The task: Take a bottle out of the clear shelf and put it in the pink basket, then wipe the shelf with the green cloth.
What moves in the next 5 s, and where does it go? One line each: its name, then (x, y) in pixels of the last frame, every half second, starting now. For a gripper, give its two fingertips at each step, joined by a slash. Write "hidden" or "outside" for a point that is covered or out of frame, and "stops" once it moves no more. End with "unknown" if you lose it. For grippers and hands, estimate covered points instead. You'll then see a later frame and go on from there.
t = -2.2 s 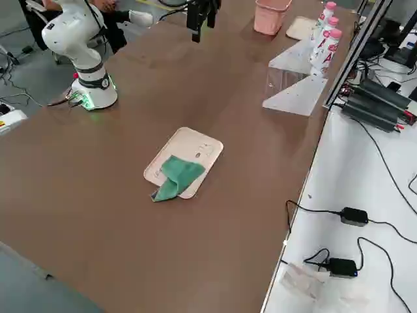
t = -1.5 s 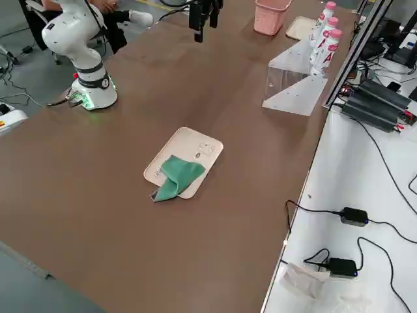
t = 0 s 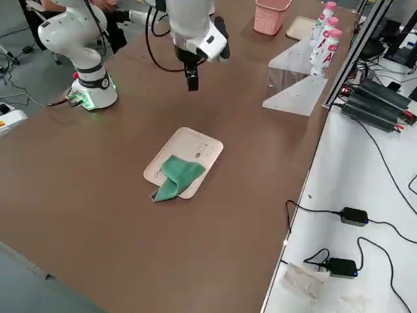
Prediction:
white bottle with pink cap: (323, 23) (323, 23) (324, 23) (324, 23) (325, 22) (325, 21) (324, 18) (322, 10) (320, 2) hidden hidden
robot's left gripper: outside outside (327, 9)/(333, 4) (325, 9)/(332, 4) (327, 9)/(333, 4) (333, 6)/(336, 3) (335, 5)/(338, 2) outside outside outside outside
robot's right gripper: (192, 88)/(188, 64) (180, 135)/(173, 111) (182, 163)/(175, 139) (184, 182)/(177, 158) (191, 190)/(182, 166) (194, 190)/(185, 167) (192, 192)/(183, 170) (191, 193)/(181, 172) (190, 192)/(181, 172) (191, 190)/(183, 174) (189, 193)/(182, 177)

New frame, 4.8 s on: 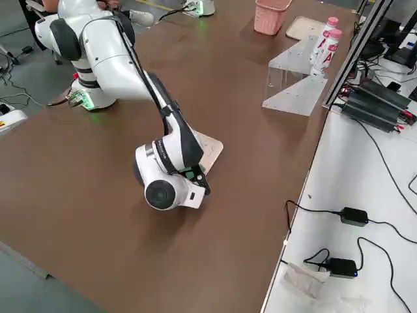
green cloth: (177, 177) (177, 177) (177, 177) (177, 177) (177, 175) (199, 138) (220, 102) (236, 80) (247, 68) (249, 49) (248, 32)
robot's right gripper: (190, 192)/(182, 176) (188, 190)/(183, 179) (182, 188)/(179, 169) (181, 184)/(179, 175) (182, 173)/(182, 172) (194, 124)/(194, 122) (222, 85)/(222, 84) (245, 64)/(245, 63) (254, 55)/(253, 54) (255, 38)/(255, 37) (251, 18)/(251, 17)

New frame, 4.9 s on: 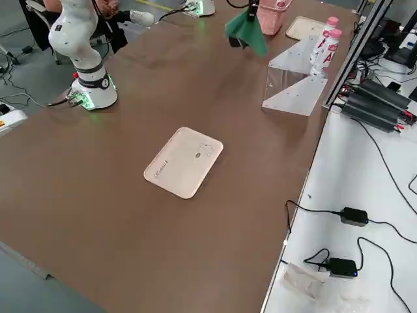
green cloth: (246, 32) (253, 33) (260, 35) (270, 41) (280, 47) (289, 52) (294, 54) (296, 57) (297, 62) stops
robot's right gripper: (250, 20)/(250, 20) (260, 17)/(260, 16) (265, 26)/(265, 26) (271, 37)/(271, 36) (288, 35)/(288, 34) (293, 42)/(293, 42) (300, 45)/(300, 45) (307, 42)/(307, 41) (306, 53)/(306, 52) (306, 55)/(306, 55) (305, 59)/(305, 58)

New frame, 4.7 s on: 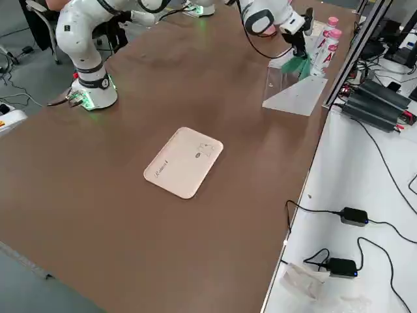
green cloth: (297, 66) (295, 63) (294, 61) (293, 60) (293, 62) (293, 63) (294, 64) (294, 65) (292, 67) (290, 67) (289, 62)
robot's right gripper: (306, 57)/(306, 56) (304, 57)/(304, 56) (300, 50)/(301, 49) (299, 51)/(299, 50) (297, 52)/(297, 51) (295, 43)/(296, 42) (300, 54)/(300, 54) (299, 63)/(299, 62) (297, 64)/(297, 64) (296, 67)/(295, 66) (293, 60)/(293, 60)

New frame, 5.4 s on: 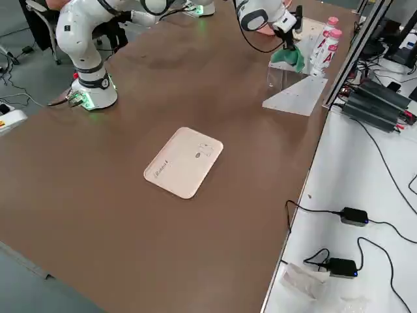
green cloth: (289, 58) (287, 55) (286, 53) (282, 56) (278, 61) (274, 65) (271, 66) (266, 62) (265, 61) (273, 68) (278, 73)
robot's right gripper: (294, 49)/(294, 49) (291, 44)/(291, 43) (292, 44)/(292, 43) (292, 30)/(292, 29) (282, 50)/(282, 50) (280, 57)/(280, 56) (280, 57)/(280, 56) (269, 51)/(269, 51) (272, 54)/(272, 54) (283, 62)/(283, 61) (287, 68)/(287, 68)

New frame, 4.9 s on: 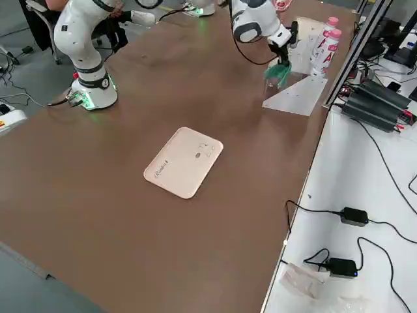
green cloth: (278, 73) (278, 74) (278, 74) (278, 78) (278, 82) (278, 83) (277, 79) (275, 71) (276, 77) stops
robot's right gripper: (288, 66)/(288, 65) (288, 69)/(288, 68) (286, 66)/(286, 65) (287, 68)/(287, 68) (287, 80)/(287, 79) (284, 76)/(285, 75) (284, 73)/(284, 73) (282, 62)/(282, 61) (282, 62)/(282, 61) (285, 76)/(285, 75) (287, 81)/(287, 81)

